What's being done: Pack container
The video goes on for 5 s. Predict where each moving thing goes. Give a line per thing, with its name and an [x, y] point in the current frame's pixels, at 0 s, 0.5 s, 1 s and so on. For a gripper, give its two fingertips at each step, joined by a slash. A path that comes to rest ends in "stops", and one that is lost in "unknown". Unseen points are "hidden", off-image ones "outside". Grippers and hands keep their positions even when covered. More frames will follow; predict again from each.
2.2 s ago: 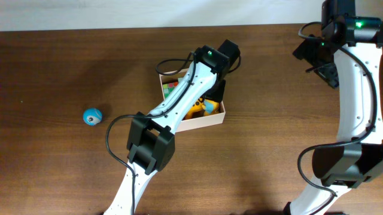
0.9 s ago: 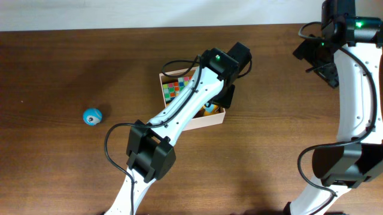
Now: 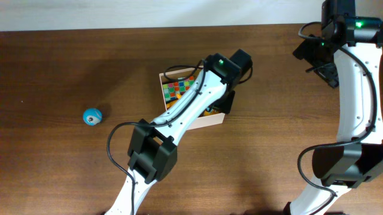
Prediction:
orange and blue duck toy: [211, 107] [213, 110] [214, 114] stops
multicolored puzzle cube: [187, 85] [191, 88] [194, 91] stops
robot's left gripper: [203, 103]/[220, 110] [204, 107]/[221, 114] [198, 114]/[213, 123] [199, 110]/[215, 119] [171, 87]/[194, 93] [110, 88]/[137, 87] [84, 112]/[113, 105] [82, 125]/[107, 111] [77, 125]/[101, 109] [81, 128]/[103, 112] [87, 127]/[102, 116]

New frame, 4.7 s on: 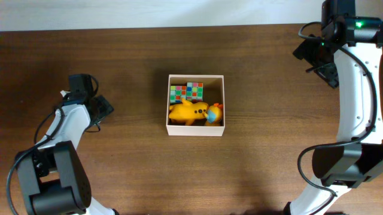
blue ball with eye: hidden hidden hidden hidden [168, 80] [194, 79] [203, 79] [210, 83] hidden [211, 95] [211, 95]
robot's left gripper: [82, 129]/[104, 113] [89, 125]/[99, 118] [92, 123]/[101, 116] [105, 97]/[115, 91] [167, 80]/[179, 82] [187, 81]/[198, 83] [200, 81]/[210, 83] [202, 85]/[216, 87] [200, 84]/[218, 87] [170, 82]/[189, 82] [107, 115]/[134, 110]

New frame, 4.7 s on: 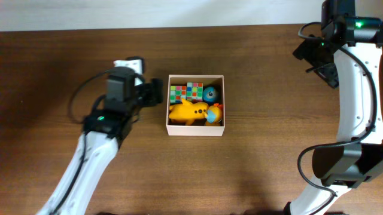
robot's left gripper: [137, 86]/[159, 84] [102, 125]/[133, 118] [85, 150]/[119, 138] [78, 167]/[113, 153] [65, 171]/[100, 154] [52, 159]/[82, 139] [79, 149]/[109, 137] [90, 153]/[118, 143] [82, 141]/[112, 131] [85, 143]/[114, 133] [85, 143]/[114, 133]

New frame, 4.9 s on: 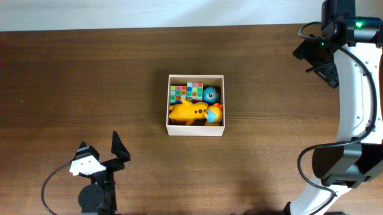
robot's right gripper: [303, 59]/[328, 80] [303, 59]/[328, 80] [303, 59]/[328, 80] [284, 51]/[316, 72] [292, 78]/[319, 98] [284, 104]/[317, 106] [278, 121]/[311, 119] [268, 128]/[298, 127] [265, 132]/[295, 130] [266, 133]/[297, 129] [266, 133]/[298, 129]

